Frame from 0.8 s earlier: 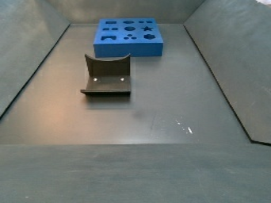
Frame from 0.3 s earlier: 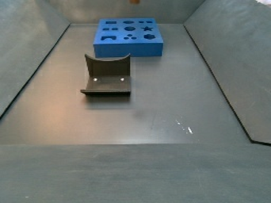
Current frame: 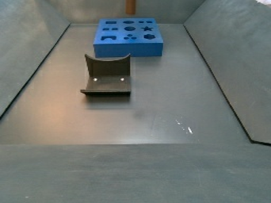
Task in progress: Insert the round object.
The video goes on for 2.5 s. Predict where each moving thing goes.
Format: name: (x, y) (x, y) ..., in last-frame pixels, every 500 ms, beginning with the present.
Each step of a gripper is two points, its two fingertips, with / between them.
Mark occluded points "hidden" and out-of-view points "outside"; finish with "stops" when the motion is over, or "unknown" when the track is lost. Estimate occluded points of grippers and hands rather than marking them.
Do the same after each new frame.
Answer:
brown cylindrical peg: (131, 6) (126, 14) (130, 14) (127, 15) (132, 16) (134, 22)
robot gripper: outside (119, 6)/(133, 6) (123, 6)/(137, 7) (121, 7)/(135, 8) (125, 10)/(139, 10) (127, 18)/(141, 18)

